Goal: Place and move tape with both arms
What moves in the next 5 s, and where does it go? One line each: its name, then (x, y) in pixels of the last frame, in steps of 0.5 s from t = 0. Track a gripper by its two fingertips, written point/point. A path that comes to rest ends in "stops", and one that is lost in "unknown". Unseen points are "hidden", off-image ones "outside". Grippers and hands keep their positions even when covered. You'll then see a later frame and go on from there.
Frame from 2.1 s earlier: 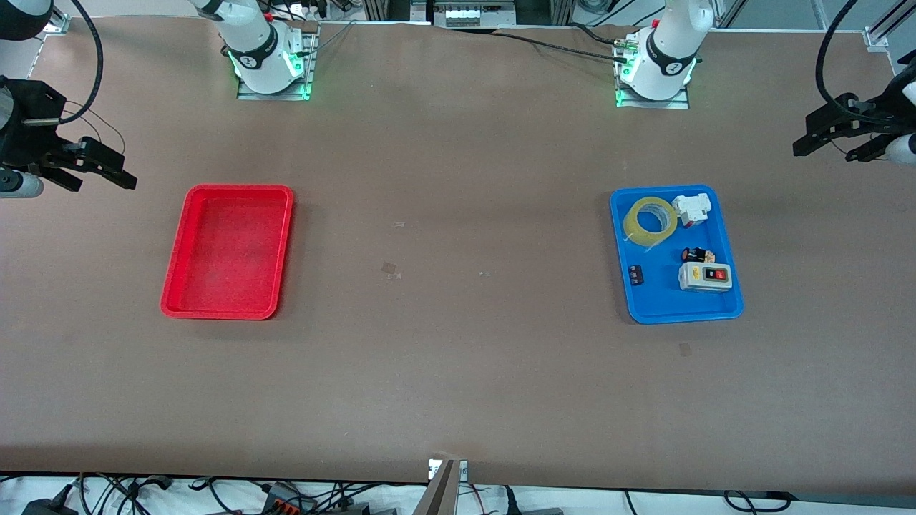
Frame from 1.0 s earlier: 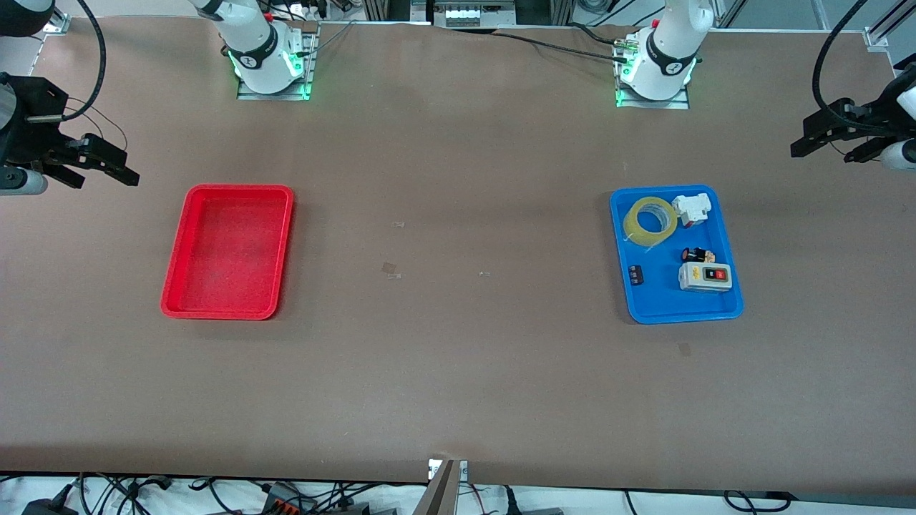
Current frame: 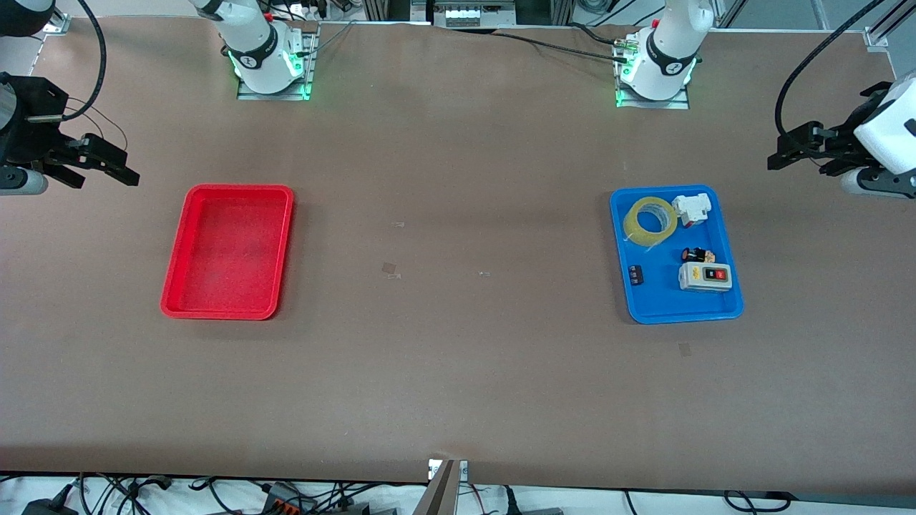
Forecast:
yellow tape roll: (650, 222) (650, 222) (650, 222) (650, 222) (650, 222) (650, 223) (591, 235) (517, 249) (487, 246) (457, 244) (435, 242)
robot's left gripper: (778, 161)/(835, 167) (733, 193)/(784, 201) (693, 210)/(736, 217) (668, 210)/(706, 216) (653, 214)/(686, 217) (664, 219)/(672, 220) (650, 228)/(659, 227) (520, 239)/(528, 236) (447, 232)/(459, 226) (484, 245)/(519, 223) (610, 222)/(653, 207)
robot's right gripper: (73, 179)/(128, 178) (73, 178)/(127, 178) (73, 178)/(127, 178) (73, 178)/(127, 178) (73, 178)/(127, 178) (73, 178)/(127, 178) (68, 179)/(124, 178) (78, 186)/(132, 185) (118, 209)/(167, 207) (194, 229)/(239, 220) (305, 253)/(347, 242)

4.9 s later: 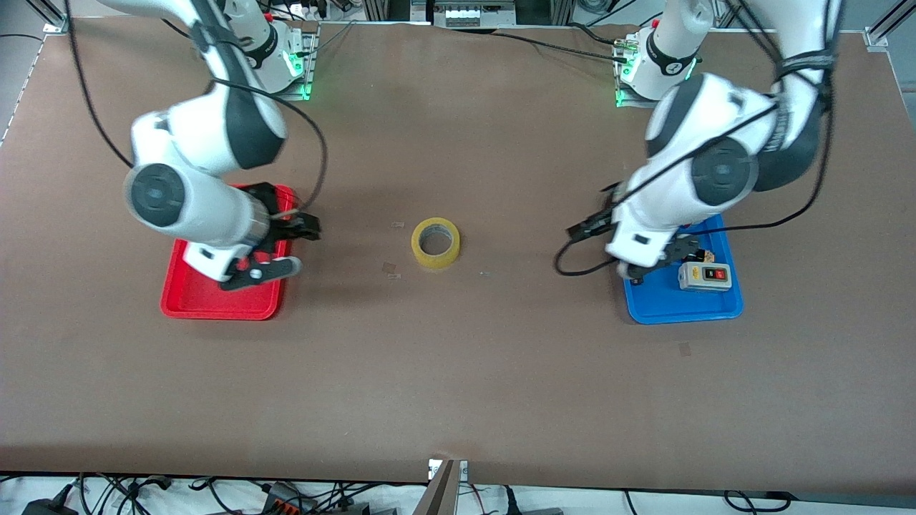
yellow tape roll: (435, 242) (435, 242) (435, 242) (435, 242) (428, 250) (332, 261) (233, 253) (232, 246) stops
robot's left gripper: (580, 230)/(621, 212) (685, 199)/(734, 196) (782, 167)/(843, 175) (796, 167)/(857, 171) (794, 163)/(854, 168) (784, 157)/(842, 162) stops
robot's right gripper: (270, 247)/(313, 235) (367, 259)/(407, 252) (395, 247)/(433, 243) (402, 245)/(434, 242) (406, 250)/(415, 249) (292, 262)/(302, 264) (193, 249)/(202, 250) (202, 243)/(210, 243) (198, 240)/(216, 242) (116, 240)/(162, 243) (49, 234)/(107, 236)

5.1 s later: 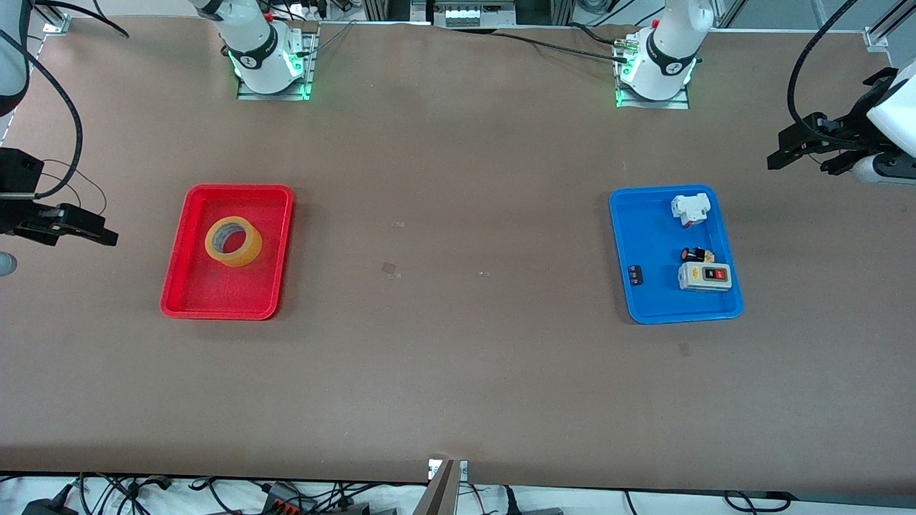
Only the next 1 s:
robot's right gripper: (48, 235)/(106, 238) (47, 247)/(104, 250) (61, 199)/(117, 200)

